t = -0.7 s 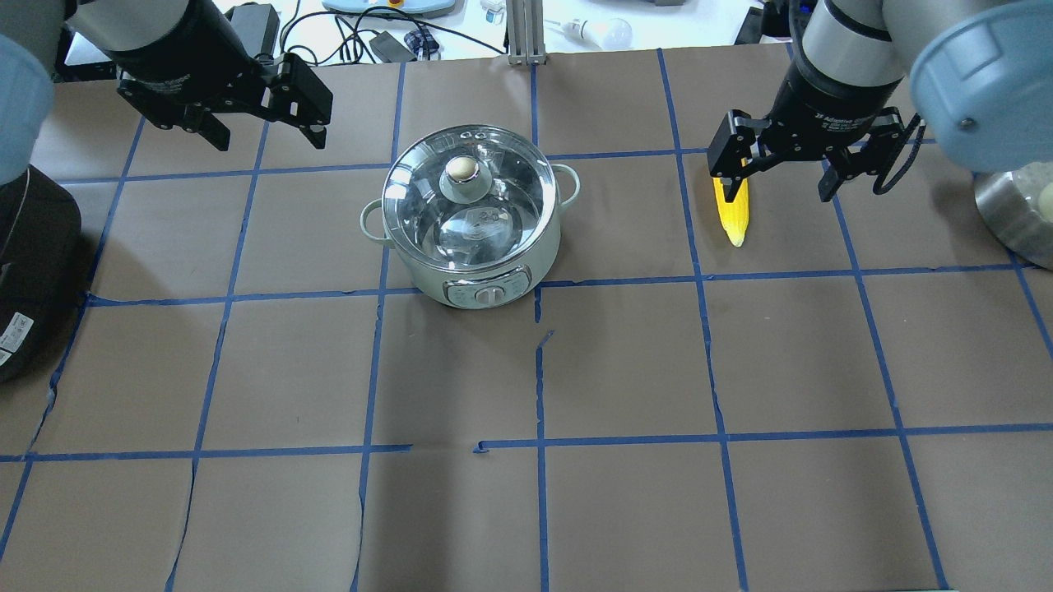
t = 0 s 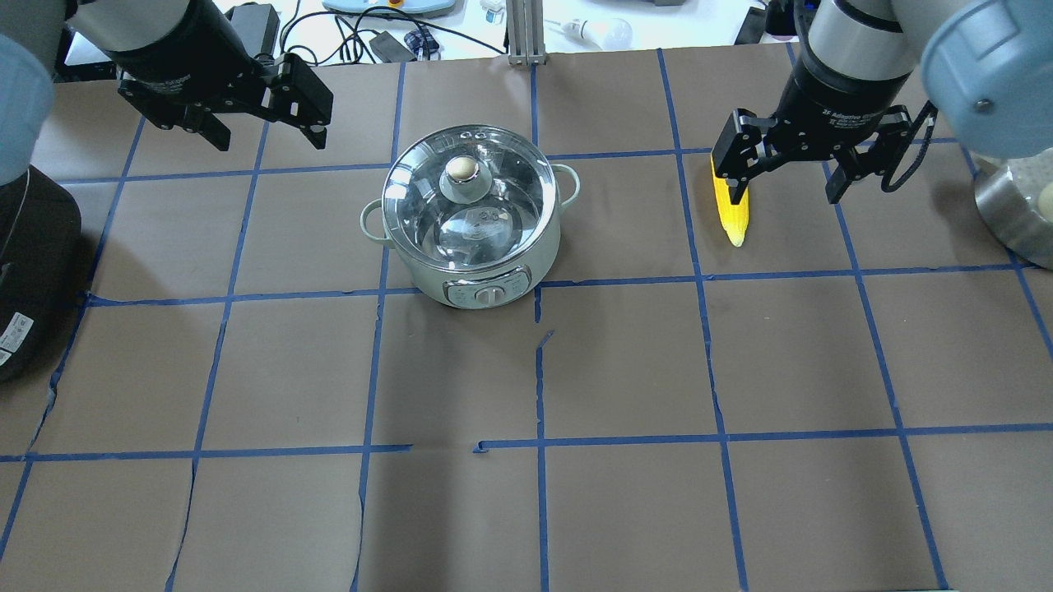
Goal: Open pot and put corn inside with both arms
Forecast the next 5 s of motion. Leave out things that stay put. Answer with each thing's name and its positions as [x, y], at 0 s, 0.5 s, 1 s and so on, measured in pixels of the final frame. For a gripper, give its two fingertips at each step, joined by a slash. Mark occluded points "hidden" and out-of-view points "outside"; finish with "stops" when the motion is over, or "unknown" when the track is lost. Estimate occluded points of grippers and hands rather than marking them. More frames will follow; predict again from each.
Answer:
robot's left gripper: [231, 143]/[319, 141] [234, 154]/[321, 151] [231, 166]/[318, 164] [223, 182]/[311, 178] [230, 184]/[318, 179] [236, 158]/[324, 151] [304, 127]/[388, 120] [396, 141]/[468, 134] [428, 162]/[494, 156] [439, 179]/[499, 174] [449, 184]/[490, 181]
robot's right gripper: [737, 197]/[827, 196] [737, 198]/[827, 196] [737, 198]/[826, 196] [736, 196]/[826, 195] [735, 192]/[824, 192] [744, 172]/[831, 174] [746, 161]/[823, 166] [723, 168]/[789, 172] [709, 181]/[767, 185] [709, 189]/[762, 193] [715, 194]/[747, 196]

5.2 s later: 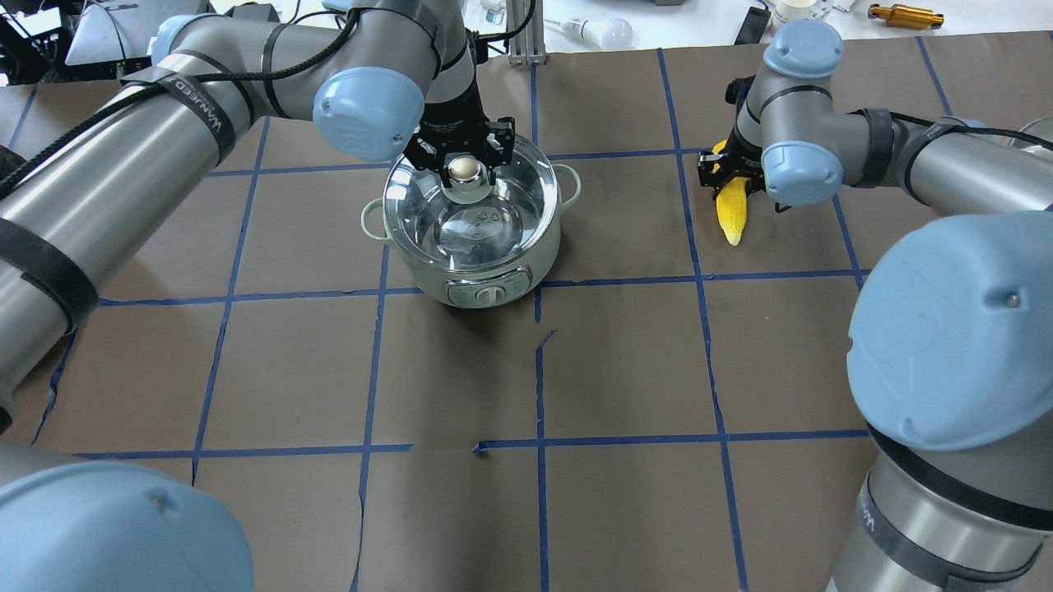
glass pot lid: [471, 197] [462, 181] [349, 181] [252, 189] [219, 251] [226, 280] [235, 294] stops
yellow corn cob: [730, 191] [744, 159] [654, 151] [571, 149] [497, 178] [475, 203] [466, 204] [468, 212] stops
robot's left gripper: [448, 180]/[489, 177] [443, 167]/[478, 164] [334, 134]/[370, 130] [212, 181]/[247, 176] [187, 241]/[218, 237] [202, 272]/[231, 269] [204, 281]/[235, 277] [185, 261]/[230, 255] [208, 195]/[264, 187] [280, 181]/[350, 175] [248, 178]/[327, 172]
robot's right gripper: [720, 191]/[744, 193] [731, 161]/[757, 165] [671, 129]/[695, 132] [543, 149]/[568, 148] [483, 171]/[507, 169] [464, 210]/[485, 207] [448, 212]/[493, 204] [479, 165]/[547, 158] [632, 113]/[714, 108] [726, 150]/[814, 147] [737, 164]/[828, 160]

